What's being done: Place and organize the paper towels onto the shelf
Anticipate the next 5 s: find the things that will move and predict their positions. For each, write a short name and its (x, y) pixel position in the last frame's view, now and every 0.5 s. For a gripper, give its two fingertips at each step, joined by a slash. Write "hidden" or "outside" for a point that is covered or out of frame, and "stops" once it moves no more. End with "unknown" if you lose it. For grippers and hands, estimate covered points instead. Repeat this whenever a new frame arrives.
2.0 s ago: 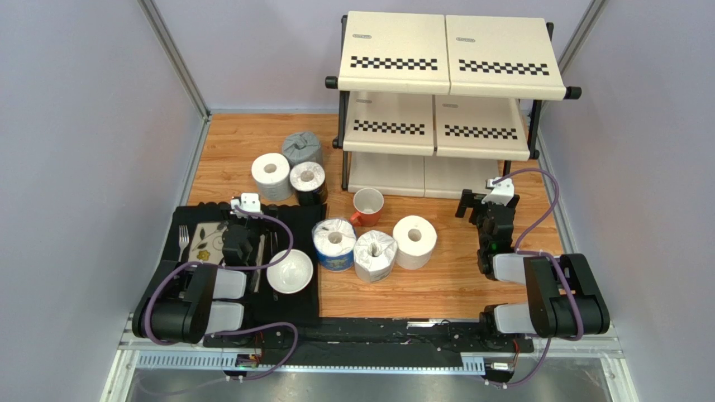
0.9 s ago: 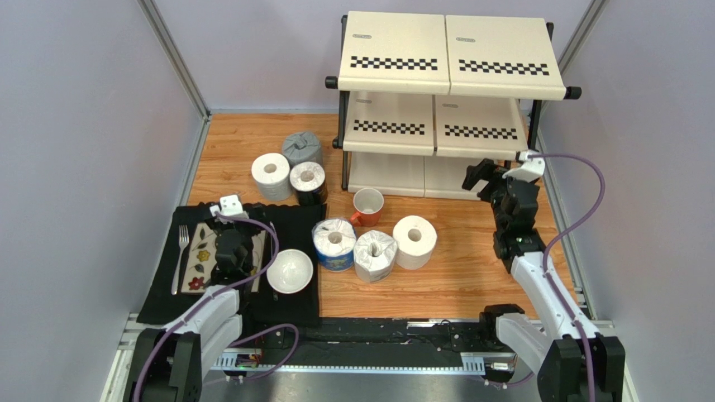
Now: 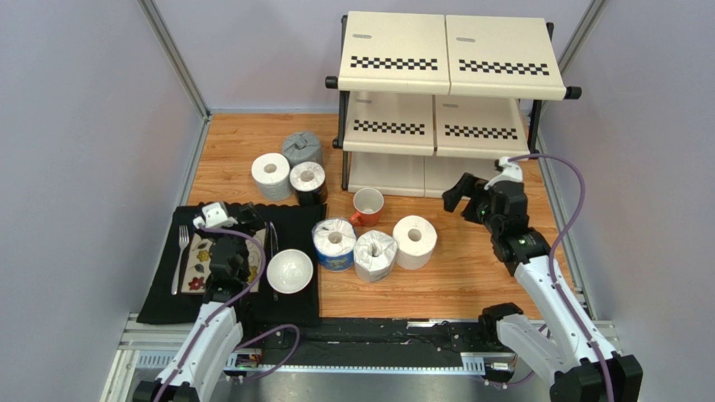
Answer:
white paper towel roll: (414, 242) (414, 242) (414, 242) (415, 242) (416, 241) (417, 241) (417, 241) (423, 238) (432, 179) (434, 94) (426, 34)
robot's right gripper: (444, 194)/(473, 203) (421, 218)/(447, 220) (417, 234)/(444, 234) (417, 236)/(443, 236) (421, 232)/(444, 234) (420, 232)/(443, 233) (419, 232)/(435, 231) (427, 231)/(441, 230) (444, 173)/(460, 173) (452, 89)/(471, 90) (445, 21)/(467, 23)

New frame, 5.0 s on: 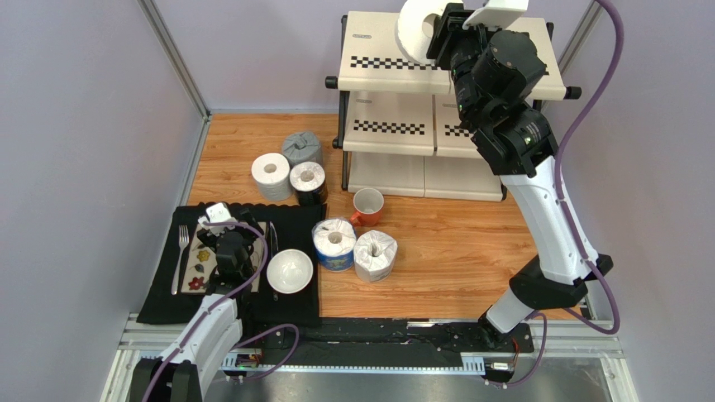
white paper towel roll: (426, 29) (441, 16) (436, 30) (432, 37) (433, 37) (432, 36) (433, 36) (438, 37) (439, 38) (434, 38) (430, 38)
robot's right gripper: (444, 18)/(466, 19) (460, 4)/(482, 7) (451, 22)/(472, 23) (444, 29)/(464, 29) (443, 26)/(471, 29) (443, 20)/(472, 23) (438, 13)/(473, 18) (440, 12)/(474, 17) (448, 11)/(477, 20) (439, 11)/(464, 21) (437, 11)/(461, 21)

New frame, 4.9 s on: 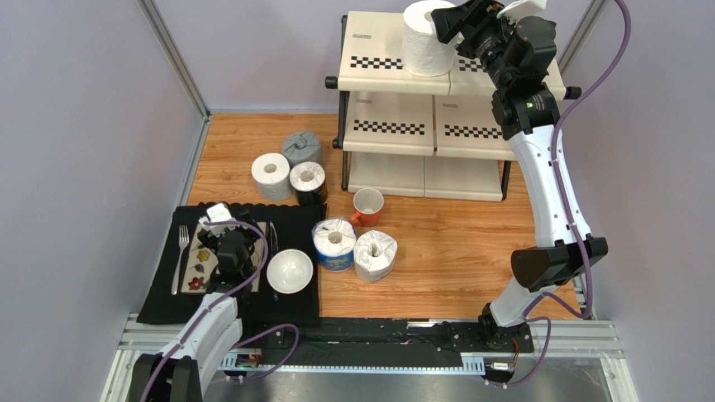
robot's right gripper: (437, 11)/(461, 21) outside/(489, 12) (439, 5)/(474, 4) (278, 122)/(307, 104) (267, 177)/(291, 160) (262, 157)/(285, 145) (268, 157)/(289, 148) (270, 160)/(291, 153) (270, 163)/(291, 157) stops

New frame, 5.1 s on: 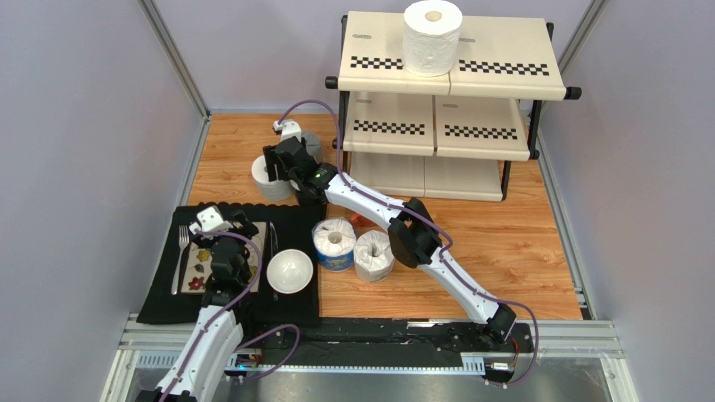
white paper towel roll: (273, 176) (273, 176) (273, 176) (273, 177) (272, 177) (269, 169) (278, 159) (299, 171) stops
robot's right gripper: (271, 166)/(292, 160) (276, 164)/(290, 160) (274, 165)/(292, 160) (277, 165)/(289, 160) (276, 165)/(285, 161) (271, 155)/(280, 151) (282, 139)/(292, 136) (303, 157)/(312, 153) (303, 155)/(317, 150) (300, 156)/(316, 151) (303, 155)/(310, 153)

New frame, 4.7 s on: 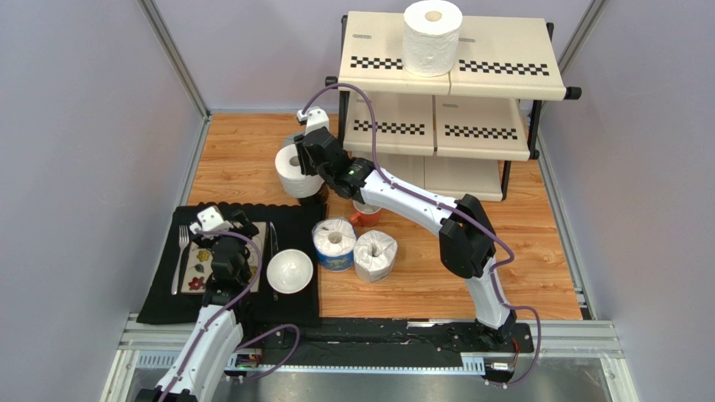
white paper towel roll: (299, 171) (299, 162) (302, 115) (457, 56) (531, 22) (504, 25) (502, 31) (492, 33) stops
robot's right gripper: (303, 156)/(312, 153) (301, 155)/(310, 152) (293, 114)/(303, 111) (451, 31)/(463, 28) (587, 6)/(604, 11) (518, 16)/(531, 20) (527, 12)/(539, 17) (517, 17)/(529, 21) (511, 25)/(523, 29) (506, 22)/(524, 28) (495, 19)/(527, 30)

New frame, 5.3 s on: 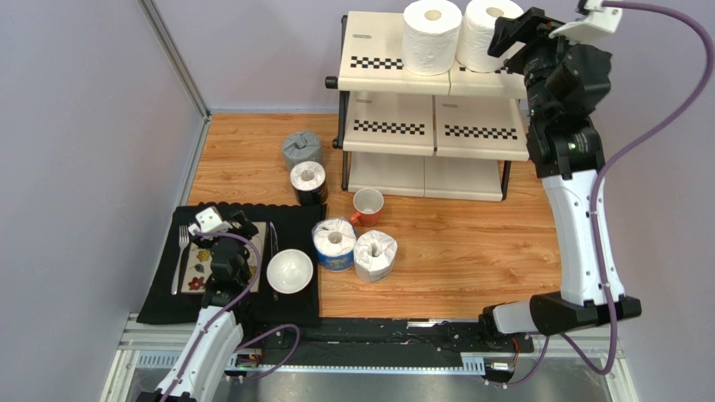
roll in crinkled white wrapper: (375, 256) (375, 256) (375, 256) (375, 256) (375, 256) (374, 256) (374, 256) (375, 253) (386, 203) (411, 150) (420, 135)
robot's left gripper: (215, 226)/(240, 211) (215, 226)/(240, 211) (215, 227)/(240, 213) (216, 229)/(241, 216) (232, 238)/(258, 224) (250, 209)/(279, 203) (263, 200)/(291, 196) stops
robot's right gripper: (504, 18)/(537, 29) (508, 78)/(533, 86) (390, 202)/(414, 200) (379, 227)/(403, 223) (380, 235)/(403, 231) (379, 245)/(401, 240) (373, 249)/(394, 243) (377, 249)/(385, 247) (399, 188)/(409, 186) (428, 144)/(438, 145) (427, 128)/(437, 129)

